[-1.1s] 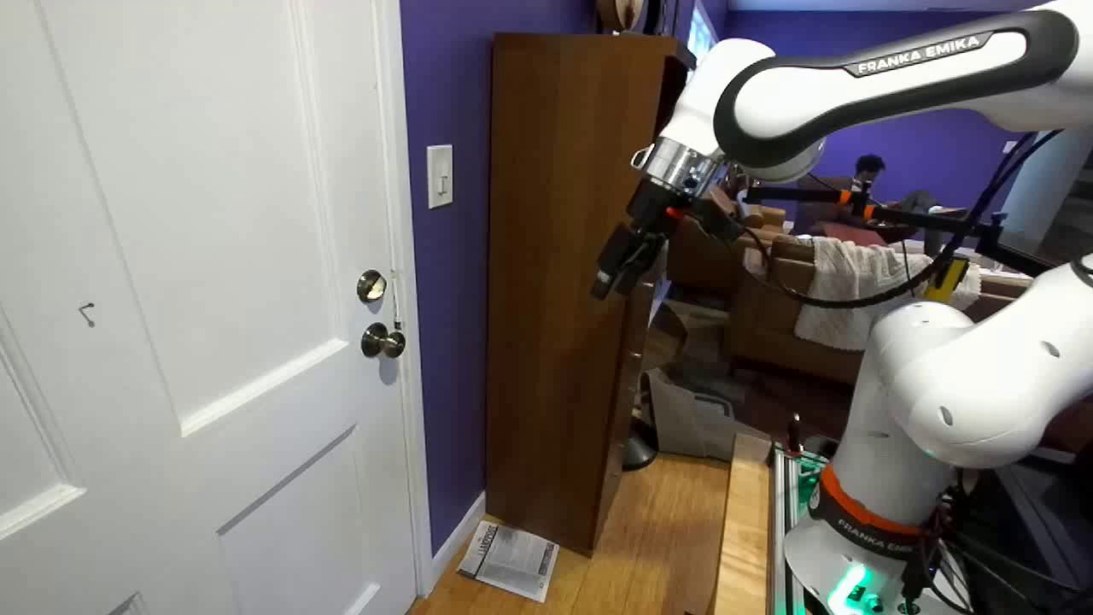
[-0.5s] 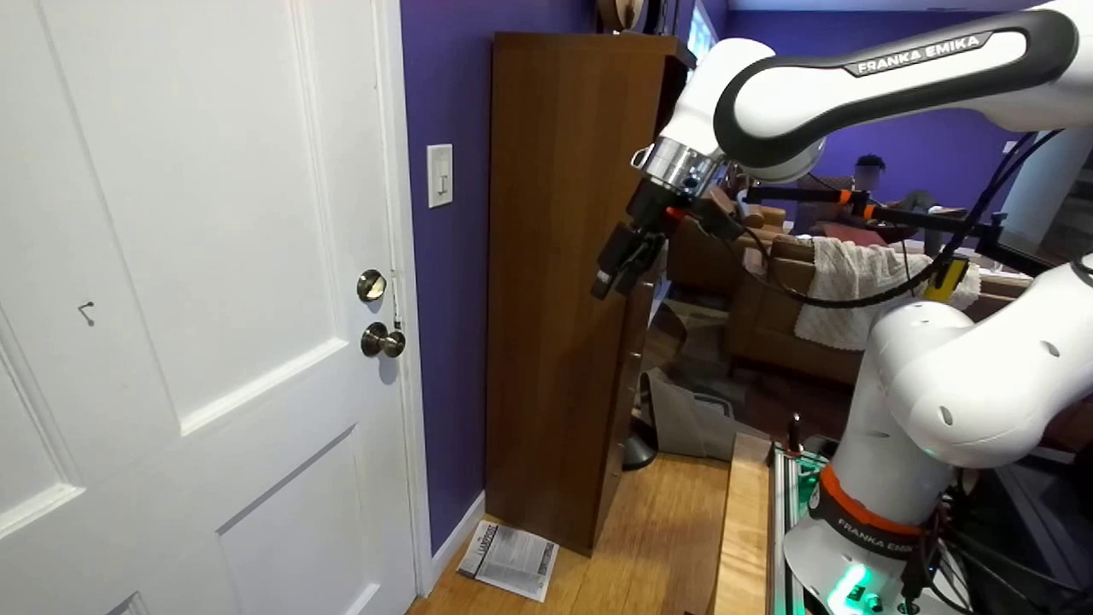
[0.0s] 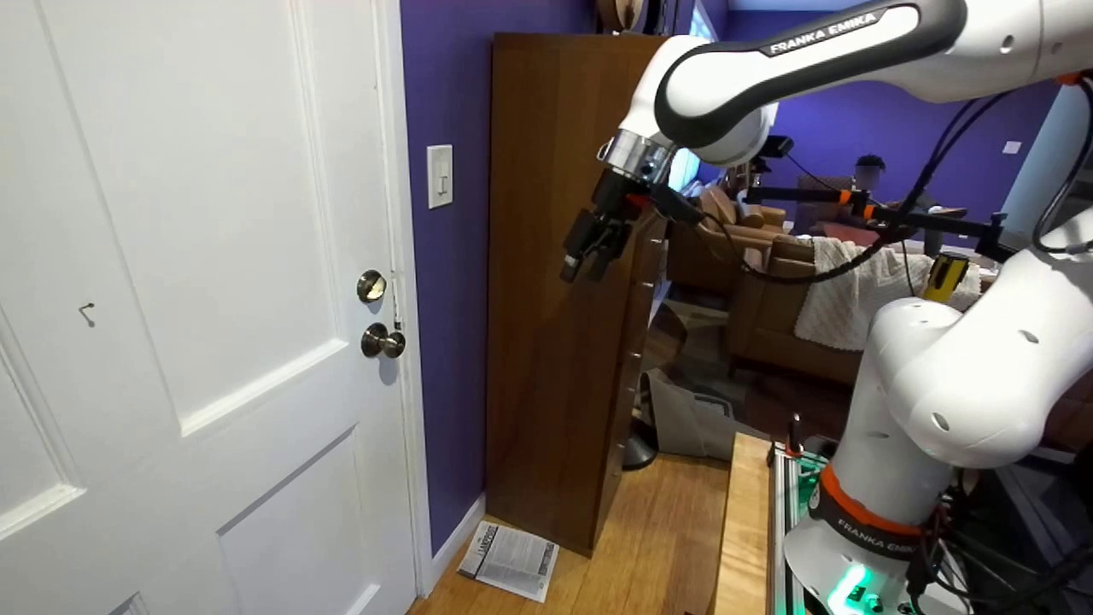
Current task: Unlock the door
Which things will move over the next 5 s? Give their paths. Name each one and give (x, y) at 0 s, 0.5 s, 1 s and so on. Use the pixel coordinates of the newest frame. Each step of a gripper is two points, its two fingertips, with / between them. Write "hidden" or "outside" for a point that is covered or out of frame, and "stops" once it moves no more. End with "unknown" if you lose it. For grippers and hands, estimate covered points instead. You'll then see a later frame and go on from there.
gripper: (592, 281)/(567, 282) (516, 266)/(501, 265) (460, 264)/(460, 264) (429, 272)/(429, 272) (424, 271)/(423, 271) (416, 286)/(416, 286) (406, 287)/(406, 287) (393, 289)/(393, 289) (388, 286)/(388, 286) stops

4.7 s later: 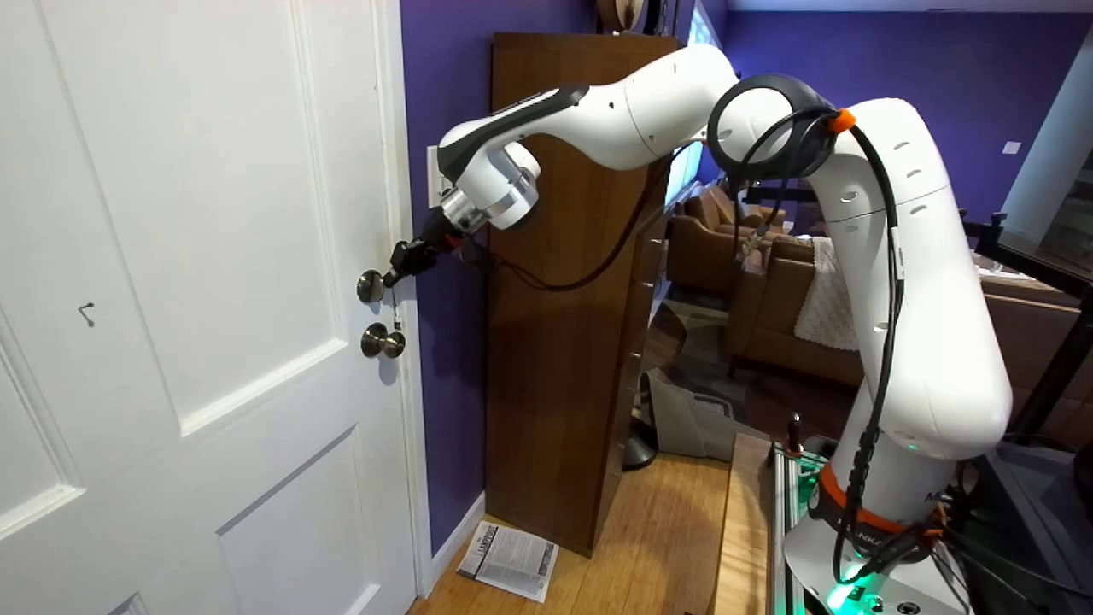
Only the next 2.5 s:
gripper: (386, 285)/(386, 285) (379, 287)/(379, 287) (378, 286)/(377, 286) (389, 275)/(389, 275) (450, 301)/(440, 302) (490, 294)/(458, 298)

